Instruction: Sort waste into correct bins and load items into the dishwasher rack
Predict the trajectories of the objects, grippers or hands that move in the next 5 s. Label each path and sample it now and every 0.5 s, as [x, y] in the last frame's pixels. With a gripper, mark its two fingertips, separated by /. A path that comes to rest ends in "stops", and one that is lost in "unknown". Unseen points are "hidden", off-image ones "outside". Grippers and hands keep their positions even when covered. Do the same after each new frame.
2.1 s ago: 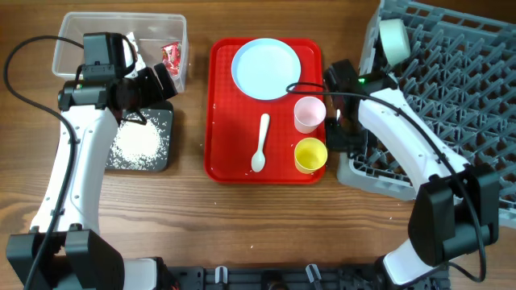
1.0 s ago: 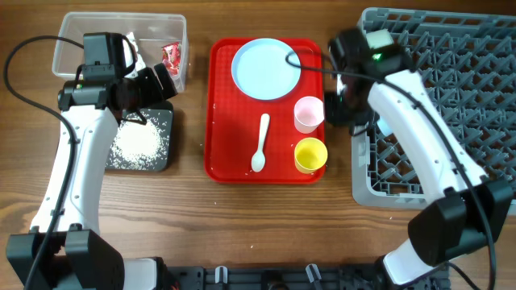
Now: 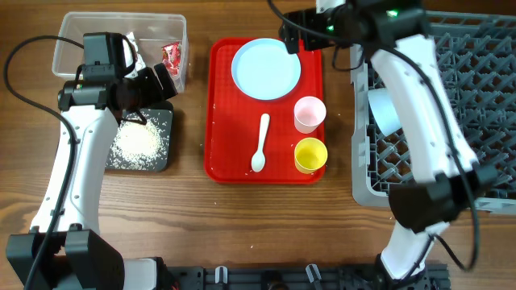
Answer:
light blue plate: [266, 69] [266, 69] [266, 69] [265, 71] [322, 57] [419, 34] [453, 40] [445, 42] [436, 44] [430, 45] [431, 43]
robot's right gripper: [279, 37]/[319, 29] [278, 31]/[314, 24] [290, 64]/[304, 64] [296, 71]/[297, 71] [311, 34]/[312, 34] [474, 1]/[475, 1] [504, 2]/[504, 2] [490, 9]/[490, 9] [478, 15]/[478, 15] [428, 11]/outside [350, 49]/[386, 42]

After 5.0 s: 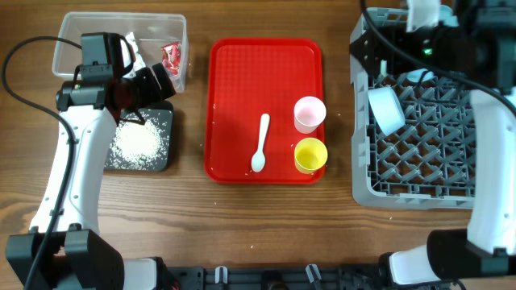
yellow cup: [310, 155] [310, 155] [310, 155] [310, 155] [310, 155] [309, 150] [304, 125] [295, 100] [275, 76] [274, 63] [268, 52]
robot's left gripper: [133, 99]/[170, 83] [133, 99]/[170, 83] [160, 87]/[188, 76] [274, 119]/[275, 119] [294, 137]/[306, 140] [295, 149]/[300, 150] [286, 140]/[286, 140] [275, 99]/[275, 99] [257, 76]/[257, 76] [259, 61]/[259, 61] [251, 53]/[251, 53]
robot's right gripper: [350, 49]/[386, 42] [316, 81]/[350, 78] [393, 49]/[440, 53] [413, 52]/[461, 61] [411, 55]/[459, 63] [411, 56]/[459, 64] [405, 57]/[451, 65] [385, 56]/[424, 62] [331, 56]/[334, 48] [301, 64]/[294, 51] [306, 23]/[314, 37]

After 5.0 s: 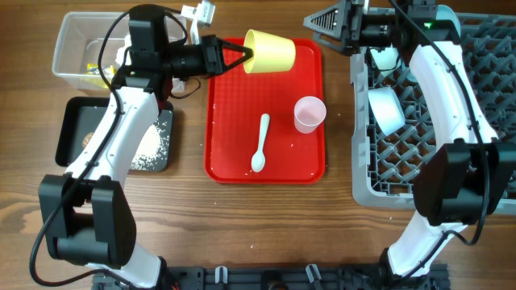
yellow cup: [268, 52] [268, 47] [260, 47] [261, 33] [264, 21] [266, 14] [267, 12] [269, 17] [269, 25] [268, 33] [287, 34]
robot's left gripper: [251, 53]/[251, 53] [251, 47]/[251, 47] [247, 36]/[247, 36] [247, 27]/[247, 27] [245, 18]/[245, 18] [247, 13]/[247, 13] [246, 12]/[246, 12] [255, 19]/[255, 19] [257, 34]/[257, 34] [254, 42]/[254, 42] [252, 43]/[258, 40]
robot's right gripper: [306, 23]/[314, 37] [279, 44]/[281, 45] [264, 52]/[266, 50] [262, 39]/[265, 37] [265, 32]/[268, 30] [283, 22]/[285, 20] [265, 28]/[266, 25] [274, 19]/[275, 9] [282, 18]/[282, 9] [271, 33]/[268, 26] [270, 32]/[268, 25]

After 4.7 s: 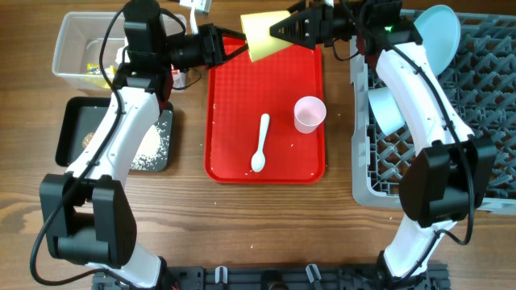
yellow cup: [267, 35] [301, 32] [356, 62] [440, 130] [436, 128] [430, 126] [439, 130] [443, 133] [437, 139] stops
robot's left gripper: [254, 42]/[254, 42] [249, 43]/[258, 38] [220, 63]/[237, 47] [208, 82]/[235, 65] [210, 83]/[240, 69] [209, 86]/[240, 71] [209, 87]/[240, 72] [209, 88]/[240, 73] [209, 88]/[240, 73] [257, 83]/[294, 90] [276, 107]/[301, 113]
robot's right gripper: [271, 33]/[268, 27] [289, 22]/[288, 18] [355, 34]/[379, 35] [433, 109]/[465, 122] [434, 108]/[461, 121] [427, 108]/[452, 121] [440, 111]/[465, 125] [443, 112]/[470, 127] [439, 106]/[472, 124] [396, 74]/[436, 83] [395, 76]/[435, 86]

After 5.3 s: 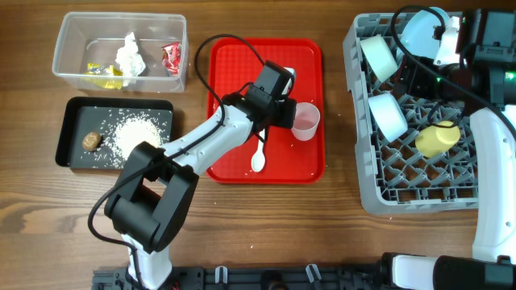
pink cup: [305, 121] [297, 103] [290, 81] [291, 81] [292, 81] [304, 72] [345, 69] [468, 110] [471, 118] [475, 126] [478, 135]
robot's left gripper: [282, 109]/[294, 111] [284, 107]/[284, 107] [276, 82]/[276, 82] [280, 81]/[280, 81] [280, 79]/[280, 79] [280, 78]/[281, 78] [251, 76]/[267, 72] [235, 92]/[266, 88] [242, 105]/[274, 103] stops
robot's right gripper: [395, 77]/[435, 86] [393, 77]/[433, 87] [349, 66]/[375, 68] [324, 82]/[330, 76] [289, 95]/[291, 81] [287, 91]/[290, 83] [339, 63]/[350, 61] [454, 114]/[484, 131] [486, 124]/[509, 144] [468, 118]/[497, 145] [473, 48]/[514, 75]

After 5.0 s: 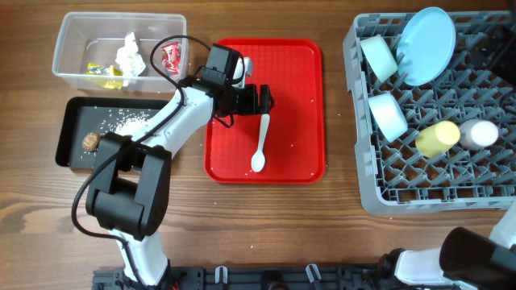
white plastic spoon: [260, 145] [260, 145] [260, 145] [279, 142] [361, 106] [471, 196] [456, 193] stops
robot's left gripper: [242, 105]/[274, 103] [198, 92]/[230, 81] [155, 87]/[186, 68] stops
robot's right gripper: [473, 48]/[514, 75] [306, 92]/[343, 93] [256, 140]/[272, 133] [274, 137]/[278, 136] [366, 96]/[367, 97] [478, 195]/[479, 195] [468, 166]/[481, 196] [448, 117]/[498, 140] [438, 102]/[492, 114] [358, 152]/[399, 144] [359, 152]/[400, 144]

